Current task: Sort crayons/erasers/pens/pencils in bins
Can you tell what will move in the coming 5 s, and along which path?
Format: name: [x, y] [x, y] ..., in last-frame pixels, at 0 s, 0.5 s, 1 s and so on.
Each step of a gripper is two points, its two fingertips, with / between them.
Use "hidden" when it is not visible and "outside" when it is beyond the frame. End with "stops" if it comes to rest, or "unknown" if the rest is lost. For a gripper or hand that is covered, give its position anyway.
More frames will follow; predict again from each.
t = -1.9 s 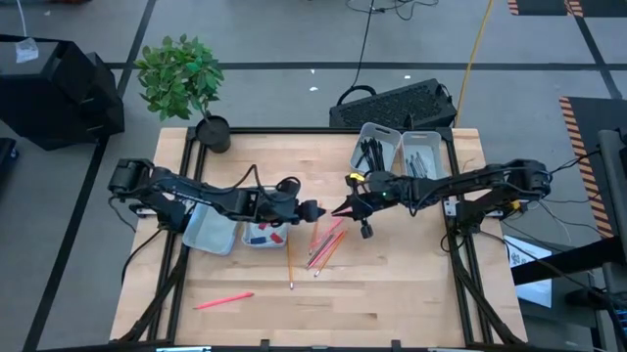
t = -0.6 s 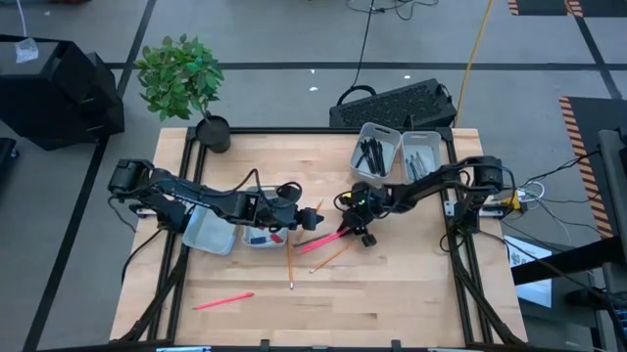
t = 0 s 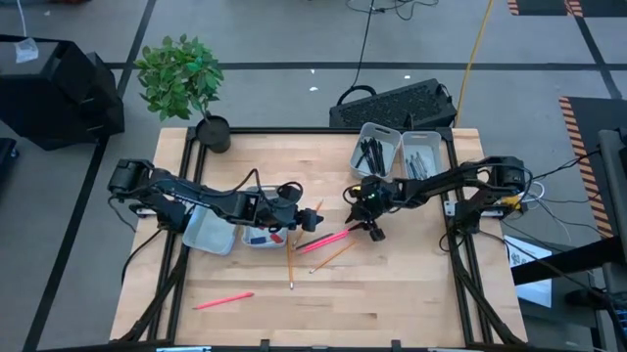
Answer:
robot's left gripper: [314, 217]/[323, 219] [314, 216]/[323, 218] [314, 216]/[323, 218] [317, 214]/[325, 219] [318, 214]/[326, 220] [314, 215]/[322, 221] [314, 213]/[322, 219] [314, 216]/[322, 222] [313, 219]/[320, 226] [315, 216]/[320, 228] [325, 221]/[328, 234]
robot's right gripper: [347, 230]/[344, 224] [346, 233]/[344, 229] [352, 236]/[351, 235] [349, 233]/[349, 232] [345, 231]/[345, 231] [344, 228]/[344, 228] [345, 231]/[344, 225] [343, 237]/[342, 233] stops

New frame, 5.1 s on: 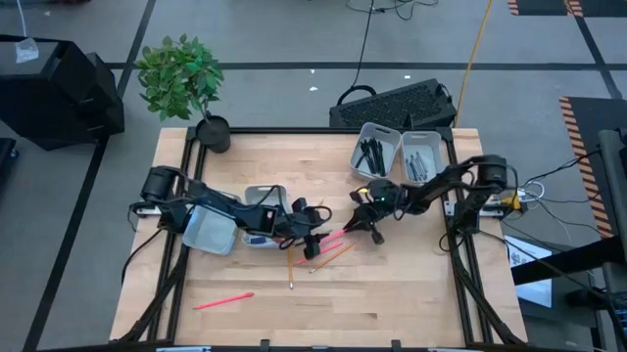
pink pen: [329, 237] [329, 228] [332, 226] [318, 220] [271, 215] [220, 215] [215, 223] stops
robot's left gripper: [325, 222]/[329, 234] [326, 221]/[331, 234] [328, 229]/[328, 231] [321, 225]/[322, 226] [260, 223]/[261, 224] [215, 222]/[216, 222] [210, 226]/[213, 228] [206, 233]/[216, 240] [254, 234]/[259, 240] [276, 239]/[281, 246] [278, 240]/[282, 246]
robot's right gripper: [344, 231]/[343, 231] [342, 225]/[341, 224] [343, 224]/[343, 223] [344, 227]/[340, 214] [354, 207]/[353, 191] [354, 214]/[354, 200] [348, 222]/[349, 206] [335, 243]/[333, 229] [326, 255]/[324, 247] [320, 256]/[317, 250] [326, 253]/[324, 249]

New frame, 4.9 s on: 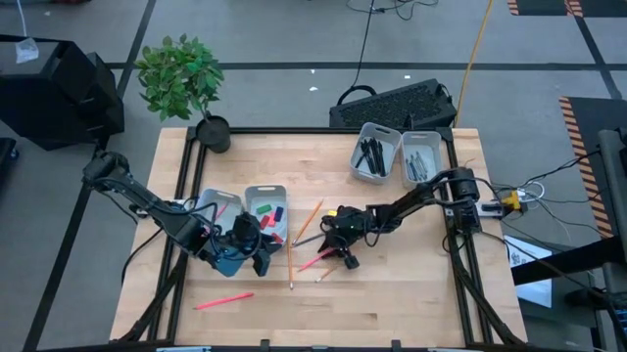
pink pen: [319, 256] [320, 253] [321, 250] [321, 250] [321, 250] [321, 250] [329, 250] [335, 249] [342, 273] [355, 294] [358, 302]
robot's left gripper: [278, 240]/[282, 246] [282, 242]/[287, 249] [307, 244]/[310, 253] [324, 250]/[328, 259] [321, 250]/[327, 266] [319, 252]/[325, 269] [319, 246]/[326, 261] [324, 246]/[331, 260] [328, 254]/[329, 256] [328, 260]/[329, 261] [334, 266]/[334, 268]
robot's right gripper: [324, 256]/[321, 250] [338, 247]/[337, 246] [340, 248]/[338, 245] [343, 248]/[342, 248] [342, 248]/[342, 248] [341, 247]/[341, 247] [340, 246]/[340, 245] [341, 245]/[340, 245] [341, 248]/[341, 248] [349, 265]/[346, 261] [368, 305]/[361, 295]

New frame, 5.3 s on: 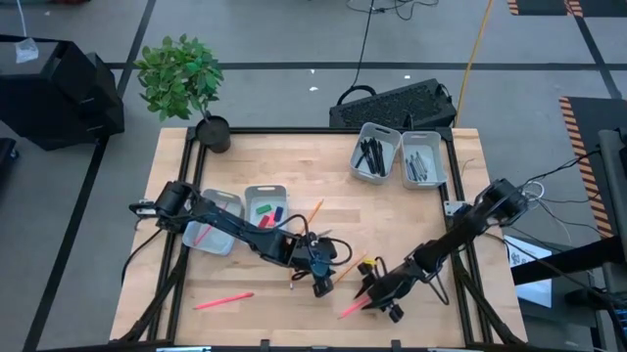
pink pen: [358, 304] [358, 305] [359, 306] [360, 306] [363, 301] [361, 291] [358, 281] [354, 282] [354, 282] [354, 283] [349, 286]
robot's left gripper: [332, 264]/[335, 273] [330, 268]/[334, 278] [330, 269]/[334, 280] [330, 292]/[331, 305] [327, 297]/[329, 309] [332, 290]/[336, 299] [338, 292]/[343, 299] [338, 293]/[342, 301] [339, 290]/[344, 298] stops
robot's right gripper: [362, 308]/[356, 298] [353, 312]/[348, 303] [359, 305]/[358, 304] [358, 305]/[358, 304] [354, 306]/[354, 305] [353, 297]/[353, 297] [353, 292]/[353, 292] [363, 283]/[360, 276] [363, 283]/[360, 276] [360, 281]/[359, 278] [357, 285]/[356, 284]

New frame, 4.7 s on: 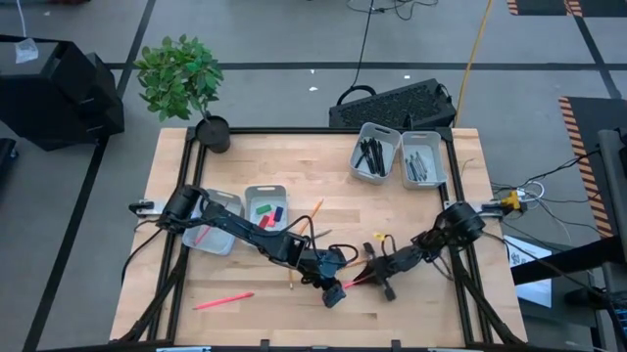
pink pen: [354, 283] [345, 289] [341, 290] [343, 285] [344, 282] [346, 278] [309, 241] [234, 205] [211, 216] [214, 219] [214, 221]
robot's left gripper: [340, 288]/[345, 297] [338, 287]/[342, 296] [333, 285]/[336, 295] [339, 281]/[343, 289] [341, 285]/[341, 286] [340, 283]/[340, 283] [299, 253]/[300, 253] [231, 212]/[231, 213] [208, 217]/[209, 217] [212, 219]/[213, 220] [211, 225]/[216, 227]
robot's right gripper: [359, 281]/[359, 280] [356, 287]/[355, 286] [356, 284]/[356, 283] [357, 279]/[356, 278] [356, 277]/[356, 276] [355, 282]/[351, 272] [364, 274]/[359, 256] [360, 272]/[356, 254] [342, 263]/[342, 245] [316, 254]/[319, 236] [313, 248]/[316, 230]

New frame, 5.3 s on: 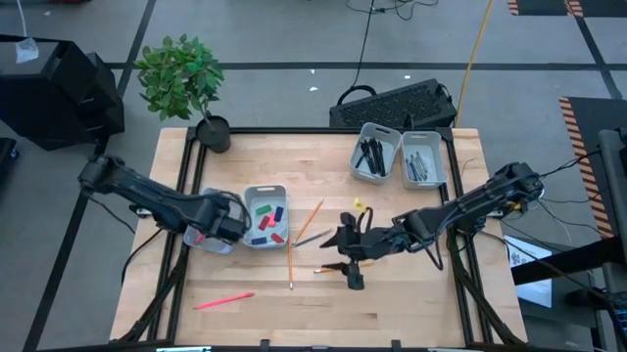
orange pencil: [343, 267] [343, 267] [343, 267] [343, 269] [343, 275] [346, 281] [345, 285] [345, 288] [347, 290] [349, 292] [353, 292]
robot's left gripper: [206, 223]/[216, 229] [230, 206]/[239, 210] [261, 196]/[267, 204] [267, 202]/[274, 210] [268, 212]/[273, 221] [267, 214]/[272, 223] [273, 220]/[278, 229] [283, 233]/[288, 242] stops
robot's right gripper: [322, 265]/[321, 247] [344, 273]/[340, 257] [358, 265]/[354, 250] [341, 276]/[338, 262] [335, 276]/[333, 267] [345, 287]/[343, 282] [347, 289]/[345, 286] [350, 293]/[347, 289] [351, 294]/[349, 291] [352, 296]/[347, 290] [351, 302]/[346, 296]

